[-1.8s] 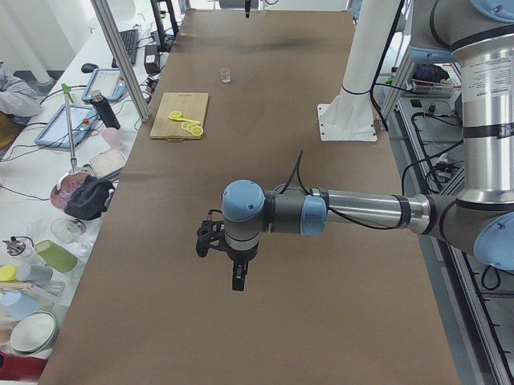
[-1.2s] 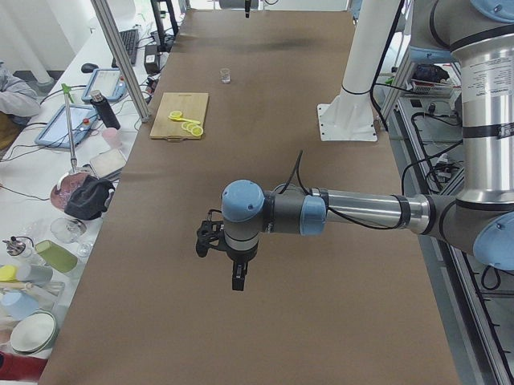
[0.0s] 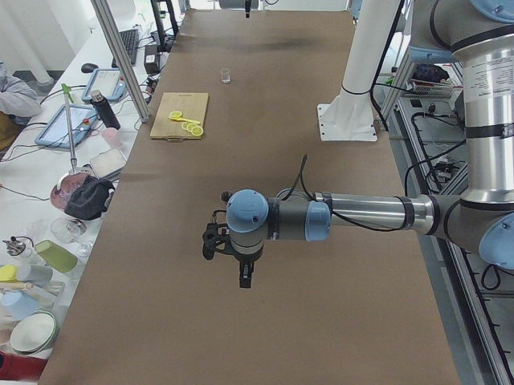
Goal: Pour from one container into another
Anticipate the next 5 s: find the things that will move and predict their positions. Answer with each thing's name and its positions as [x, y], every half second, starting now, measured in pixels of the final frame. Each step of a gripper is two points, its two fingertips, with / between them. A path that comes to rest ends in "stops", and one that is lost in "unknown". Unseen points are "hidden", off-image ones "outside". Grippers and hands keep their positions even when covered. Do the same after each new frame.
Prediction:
robot's left gripper: [247, 281]/[250, 251] [246, 280]/[249, 250] [246, 279]/[249, 249] [246, 278]/[249, 248] [246, 280]/[250, 249] [234, 271]/[241, 241] [210, 248]/[225, 223] [198, 223]/[220, 205] [196, 213]/[218, 197] [210, 205]/[229, 190] [225, 194]/[243, 182]
robot's right gripper: [250, 19]/[251, 12] [249, 19]/[251, 12] [250, 18]/[251, 11] [250, 19]/[250, 12] [244, 17]/[244, 11] [240, 22]/[239, 16] [239, 35]/[233, 30] [238, 42]/[229, 39] [236, 45]/[226, 43] [239, 49]/[226, 48] [239, 55]/[224, 53]

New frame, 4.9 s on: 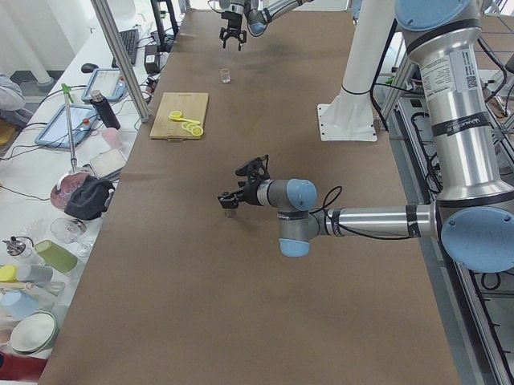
robot's left gripper: [223, 196]/[242, 183] [237, 190]/[254, 179] [241, 203]/[255, 187] [230, 213]/[243, 196] [221, 207]/[234, 190] [221, 207]/[233, 190] [220, 206]/[232, 190] [219, 209]/[230, 193] [225, 209]/[234, 192] [230, 211]/[237, 193] [231, 218]/[234, 201]
robot's right gripper: [239, 54]/[225, 52] [235, 61]/[221, 58] [240, 67]/[226, 65] [238, 70]/[223, 68] [236, 74]/[221, 71] [235, 75]/[220, 73] [233, 77]/[219, 75] [233, 78]/[218, 76] [233, 80]/[220, 78] [231, 80]/[221, 79] [228, 79]/[220, 78]

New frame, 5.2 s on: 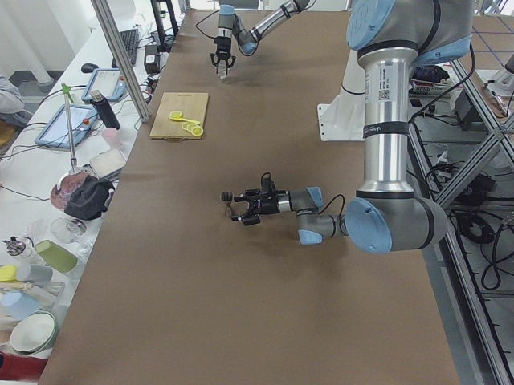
small clear glass cup: [222, 72] [217, 62] [212, 54] [210, 49] [208, 43] [207, 39] stops
steel jigger: [228, 204] [228, 204] [228, 204] [228, 204] [228, 204] [228, 204] [228, 204] [228, 204] [227, 204] [225, 180] [223, 149]
robot's left gripper: [233, 218]/[235, 200] [233, 217]/[235, 200] [232, 219]/[232, 203] [231, 216]/[231, 200] [229, 212]/[229, 202] [228, 211]/[228, 202] [228, 211]/[228, 203] [227, 210]/[227, 203] [226, 209]/[226, 205] [223, 193]/[223, 189] [221, 148]/[222, 145]
robot's right gripper: [226, 75]/[218, 74] [221, 68]/[213, 66] [217, 61]/[209, 59] [215, 54]/[207, 52] [213, 51]/[205, 49] [212, 46]/[204, 44] stops

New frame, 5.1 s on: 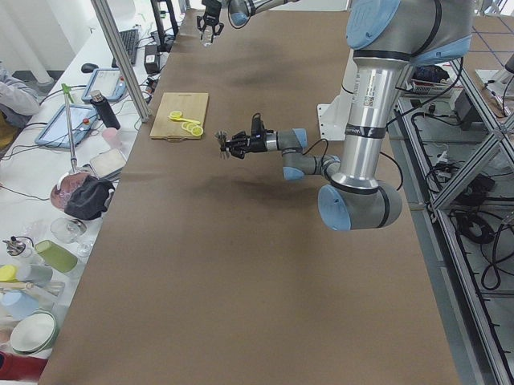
small clear glass cup: [207, 38] [211, 35] [219, 32] [229, 29] [234, 30] [237, 33] [238, 36] [235, 37] stops
steel jigger: [222, 145] [230, 103] [235, 81] [240, 71] [241, 69] stops
robot's left gripper: [221, 143]/[222, 139] [227, 103]/[229, 101] [233, 80]/[236, 78] [238, 72]/[241, 71] [239, 73]/[242, 71] [239, 73]/[242, 72] [239, 73]/[242, 72] [239, 73]/[242, 72] [240, 71]/[243, 70] stops
robot's right gripper: [212, 46]/[203, 43] [213, 44]/[204, 41] [223, 43]/[214, 41] [234, 39]/[225, 37] [240, 38]/[230, 36] [244, 45]/[234, 44] [243, 43]/[233, 43] [242, 42]/[233, 42] [236, 44]/[226, 44] stops

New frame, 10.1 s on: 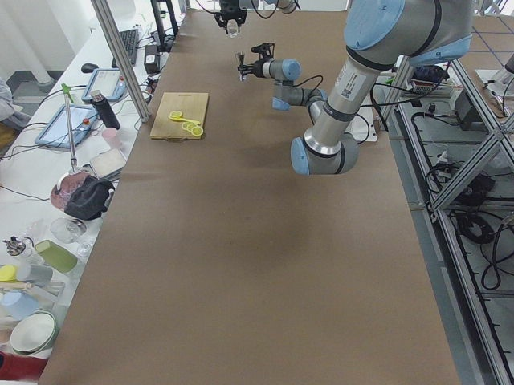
small clear glass cup: [233, 30] [234, 29] [234, 29] [235, 29] [234, 36] [233, 42] [236, 51] [243, 59] [247, 64] [250, 68] [249, 68]
steel jigger: [241, 67] [232, 80] [223, 93] [214, 107] [213, 134] [212, 162] [215, 178] [221, 183] [225, 182] [228, 184] [229, 191]
robot's left gripper: [239, 69]/[242, 68] [233, 69]/[236, 67] [213, 78]/[216, 77] [212, 110]/[215, 109] [212, 144]/[216, 141] [207, 172]/[209, 169] [213, 184]/[215, 180] [221, 187]/[221, 184] [225, 185]/[225, 181] [226, 189]/[226, 184] [228, 196]/[227, 192]
robot's right gripper: [238, 35]/[228, 37] [238, 28]/[228, 29] [238, 31]/[229, 31] [240, 37]/[231, 36] [238, 43]/[229, 43] [235, 50]/[227, 49] [239, 57]/[231, 56] [248, 65]/[240, 64] [254, 70]/[246, 69] stops

